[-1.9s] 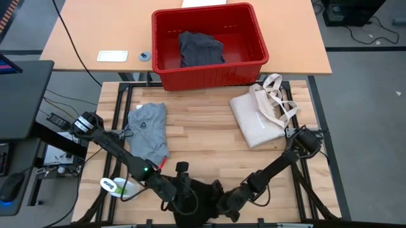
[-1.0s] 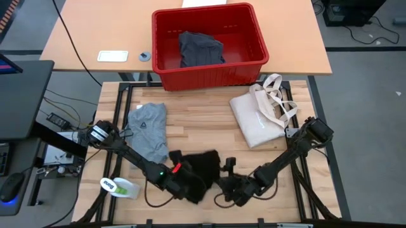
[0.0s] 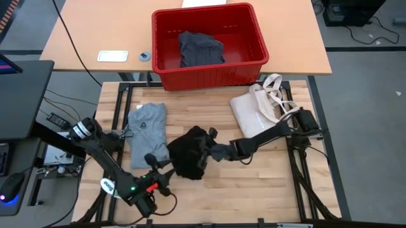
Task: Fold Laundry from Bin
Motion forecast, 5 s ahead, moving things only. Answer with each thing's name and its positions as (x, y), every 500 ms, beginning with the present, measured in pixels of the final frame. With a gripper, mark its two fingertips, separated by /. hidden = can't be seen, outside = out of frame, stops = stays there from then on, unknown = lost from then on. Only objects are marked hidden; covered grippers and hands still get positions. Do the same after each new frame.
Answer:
black garment: (189, 151) (189, 152) (189, 152) (191, 153) (207, 152) (207, 151) (207, 152) (206, 152) (209, 154) (214, 158) (218, 161)
robot's left gripper: (173, 159)/(177, 167) (174, 150)/(178, 157) (179, 150)/(183, 157) (192, 159)/(193, 167) (211, 155)/(212, 164) (204, 162)/(202, 174) (196, 154)/(191, 168) (194, 152)/(184, 158) (195, 141)/(185, 148) (204, 151)/(193, 158) (212, 161)/(201, 166)
robot's right gripper: (190, 150)/(194, 140) (203, 165)/(205, 156) (199, 159)/(202, 149) (208, 162)/(210, 153) (231, 157)/(235, 148) (237, 158)/(242, 149) (236, 160)/(240, 152) (235, 161)/(239, 153) (232, 164)/(236, 155) (232, 164)/(235, 155) (228, 172)/(230, 163)

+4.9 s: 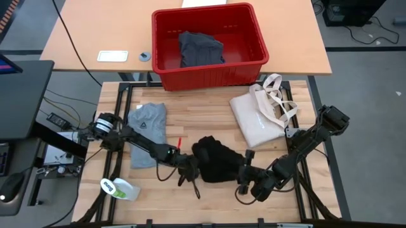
black garment: (218, 161) (220, 162) (216, 163) (199, 165) (202, 174) (202, 172) (202, 176) stops
robot's left gripper: (211, 160)/(199, 166) (212, 162)/(206, 165) (206, 161)/(205, 162) (188, 164)/(187, 166) (192, 171)/(191, 173) (192, 165)/(188, 173) (197, 155)/(197, 167) (209, 173)/(207, 183) (212, 176)/(212, 176) (209, 172)/(209, 174) (207, 179)/(207, 181)
robot's right gripper: (228, 171)/(230, 162) (228, 172)/(230, 162) (231, 174)/(233, 164) (226, 170)/(229, 160) (226, 170)/(228, 160) (226, 171)/(228, 161) (226, 172)/(228, 162) (226, 171)/(228, 161) (228, 181)/(229, 171) (221, 187)/(220, 177) (216, 179)/(215, 178)

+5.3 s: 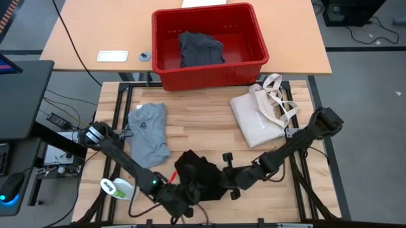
black garment: (200, 178) (216, 163) (197, 132) (197, 133) (197, 134) (198, 140) (200, 142) (207, 129) (227, 103) (247, 77) (224, 83)
robot's left gripper: (207, 185)/(207, 187) (203, 182)/(203, 183) (184, 144)/(184, 144) (181, 135)/(181, 135) (190, 144)/(190, 144) (189, 155)/(189, 155) (193, 156)/(193, 156) (203, 137)/(204, 139) (198, 125)/(203, 133) (209, 122)/(213, 130) (217, 119)/(215, 122)
robot's right gripper: (214, 178)/(214, 177) (199, 159)/(199, 158) (185, 119)/(185, 118) (185, 118)/(185, 117) (185, 127)/(185, 126) (182, 129)/(182, 128) (192, 134)/(192, 133) (206, 105)/(206, 104) (242, 38)/(243, 36) (247, 29)/(248, 28) (245, 28)/(247, 27)

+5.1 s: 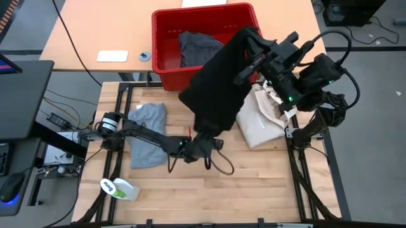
black garment: (219, 84) (221, 88) (219, 110) (222, 130) (239, 131) (234, 133) (229, 149) (226, 158) (226, 158) (222, 156) (213, 150)
robot's left gripper: (217, 116)/(215, 119) (221, 112)/(223, 115) (204, 102)/(205, 103) (200, 94)/(201, 94) (220, 93)/(220, 94) (226, 115)/(226, 117) (222, 131)/(221, 144) (228, 148)/(227, 160) (237, 161)/(236, 171) (219, 156)/(218, 161) (216, 139)/(216, 140)
robot's right gripper: (242, 30)/(243, 29) (240, 38)/(242, 37) (241, 75)/(242, 74) (251, 106)/(251, 104) (251, 92)/(252, 91) (243, 118)/(243, 114) (242, 123)/(243, 109) (243, 136)/(244, 124) (245, 150)/(248, 139) (245, 151)/(248, 140) (242, 168)/(242, 158)

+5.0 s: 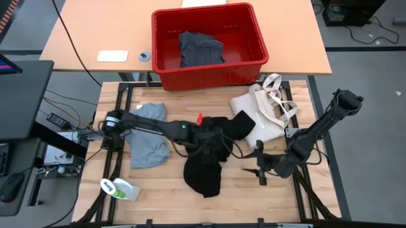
black garment: (213, 150) (211, 149) (212, 149) (212, 149) (211, 150) (210, 150) (210, 151) (211, 152) (212, 155) (216, 158) (217, 156)
robot's left gripper: (216, 139)/(216, 140) (200, 136)/(200, 137) (187, 143)/(188, 146) (213, 151)/(215, 157) (210, 136)/(211, 147) (197, 145)/(197, 146) (200, 147)/(200, 148) (194, 156)/(194, 156) (190, 156)/(191, 158) (196, 148)/(197, 150) (199, 151)/(200, 152)
robot's right gripper: (242, 168)/(242, 158) (233, 171)/(234, 161) (226, 174)/(227, 164) (224, 171)/(224, 162) (225, 172)/(226, 163) (226, 174)/(227, 164) (228, 177)/(228, 167) (228, 179)/(228, 168) (226, 180)/(225, 167) (219, 187)/(216, 171) (223, 184)/(221, 169)

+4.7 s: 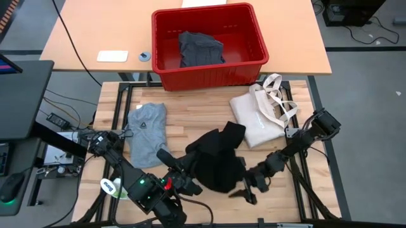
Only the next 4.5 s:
black garment: (218, 158) (216, 154) (216, 168) (219, 174) (222, 179) (222, 179) (221, 179) (217, 178) (218, 168) (221, 155)
robot's left gripper: (198, 151)/(199, 152) (200, 151)/(201, 152) (199, 179)/(200, 183) (196, 184)/(198, 189) (220, 175)/(222, 186) (214, 195)/(214, 205) (204, 219)/(204, 220) (190, 217)/(190, 217) (203, 173)/(203, 173) (218, 155)/(218, 156)
robot's right gripper: (227, 195)/(223, 180) (222, 176)/(221, 169) (237, 188)/(238, 187) (254, 218)/(254, 217) (254, 216)/(253, 214) (257, 211)/(254, 206) (256, 205)/(253, 199) (255, 197)/(253, 191) (242, 188)/(240, 182) (230, 181)/(228, 174)

